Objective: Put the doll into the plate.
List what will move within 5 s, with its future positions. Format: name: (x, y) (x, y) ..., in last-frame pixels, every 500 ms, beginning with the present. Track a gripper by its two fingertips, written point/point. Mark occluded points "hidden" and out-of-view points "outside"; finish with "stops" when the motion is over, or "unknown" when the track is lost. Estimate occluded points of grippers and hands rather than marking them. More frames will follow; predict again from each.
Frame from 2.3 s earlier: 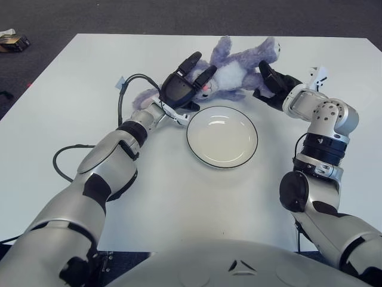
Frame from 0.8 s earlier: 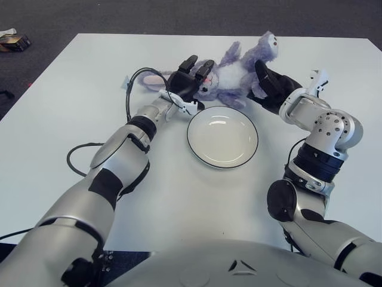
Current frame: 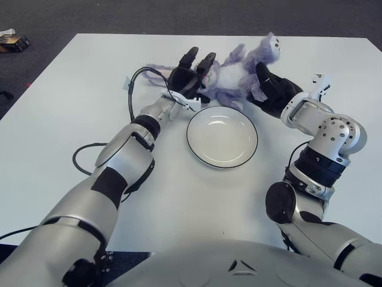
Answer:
left gripper: (209, 101)/(214, 54) (220, 91)/(225, 39) (222, 93)/(232, 42) (220, 98)/(234, 53) (218, 99)/(233, 58) (216, 100)/(230, 59) (215, 99)/(228, 58) (214, 99)/(226, 59) (214, 100)/(227, 60) (213, 102)/(226, 63) (213, 104)/(226, 65)
right gripper: (260, 63)/(248, 98) (259, 65)/(247, 99) (260, 67)/(247, 100) (260, 68)/(247, 101) (261, 69)/(247, 102) stops

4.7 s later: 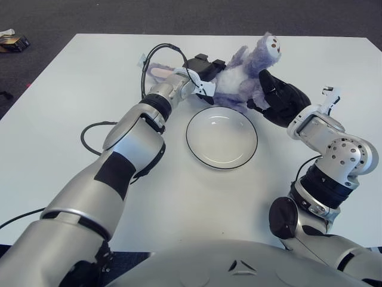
purple plush bunny doll: (229, 77) (230, 77) (230, 78) (231, 79) (232, 79) (230, 79) (229, 79) (225, 78) (220, 77) (216, 76) (215, 73)
left gripper: (213, 103)/(226, 65) (214, 105)/(226, 66) (214, 104)/(227, 67) (215, 104)/(227, 67) (214, 104)/(227, 68) (215, 103)/(224, 68) (214, 101)/(222, 67) (212, 99)/(219, 66) (208, 97)/(214, 63) (203, 94)/(209, 61) (203, 91)/(208, 58)
right gripper: (263, 71)/(248, 103) (264, 70)/(249, 103) (265, 69)/(250, 102) (289, 66)/(255, 104) (328, 63)/(268, 89) (372, 61)/(300, 70) (380, 58)/(329, 67) (371, 63)/(331, 74) (356, 74)/(315, 85) (342, 85)/(299, 97) (328, 89)/(297, 97)

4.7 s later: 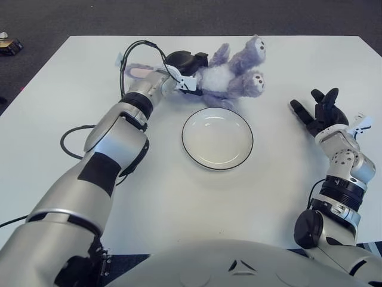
purple plush bunny doll: (214, 75) (215, 71) (216, 67) (215, 63) (211, 62) (205, 63) (206, 74) (213, 80) (216, 86) (219, 94) (226, 103)
left gripper: (202, 93)/(207, 60) (203, 89)/(208, 56) (204, 85)/(209, 52) (203, 83)/(207, 49) (199, 83)/(204, 49) (192, 85)/(200, 52) (189, 94)/(200, 62) (192, 100)/(207, 68) (193, 106)/(209, 74) (195, 113)/(212, 81) (198, 123)/(216, 90)
right gripper: (336, 89)/(292, 102) (323, 89)/(300, 94) (309, 89)/(308, 86) (297, 93)/(304, 85) (293, 95)/(303, 85) (288, 98)/(300, 86) (285, 99)/(297, 85) stops

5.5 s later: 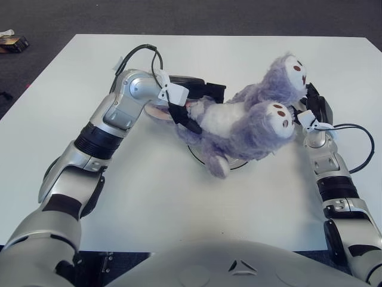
purple plush bunny doll: (236, 115) (239, 116) (240, 118) (240, 117) (241, 117) (241, 115) (241, 113) (241, 111) (239, 115) (234, 123) (231, 131)
left gripper: (201, 132)/(222, 100) (205, 131)/(226, 100) (208, 130)/(228, 101) (210, 129)/(229, 100) (212, 128)/(229, 99) (211, 127)/(232, 96) (210, 126)/(234, 94) (209, 125)/(236, 91) (206, 123)/(235, 88) (197, 108)/(228, 70) (186, 81)/(210, 38)

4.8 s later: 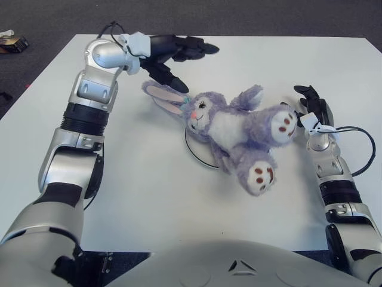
left gripper: (188, 91)/(218, 50) (183, 65)/(198, 20) (173, 63)/(184, 30) (163, 61)/(170, 41) (157, 64)/(161, 53) (156, 71)/(160, 62) (154, 72)/(158, 65) (152, 74)/(156, 68) (150, 75)/(153, 71) (149, 81)/(152, 78) (149, 83)/(152, 80)
right gripper: (281, 103)/(294, 88) (282, 103)/(295, 88) (283, 102)/(296, 88) (284, 101)/(297, 87) (288, 98)/(300, 87) (296, 94)/(304, 86) (301, 90)/(304, 88) (299, 91)/(304, 89) (298, 92)/(303, 90) (297, 92)/(302, 90) (294, 96)/(300, 93)

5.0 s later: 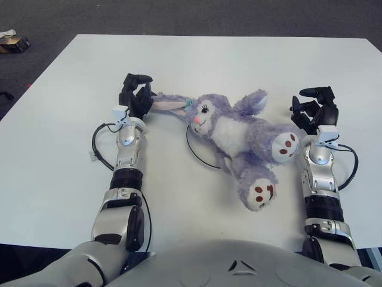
right gripper: (294, 96)/(300, 93) (291, 100)/(297, 97) (289, 104)/(294, 101) (288, 105)/(293, 103) (288, 106)/(293, 103) (287, 106)/(292, 103) (287, 106)/(291, 103) (286, 106)/(290, 103) stops

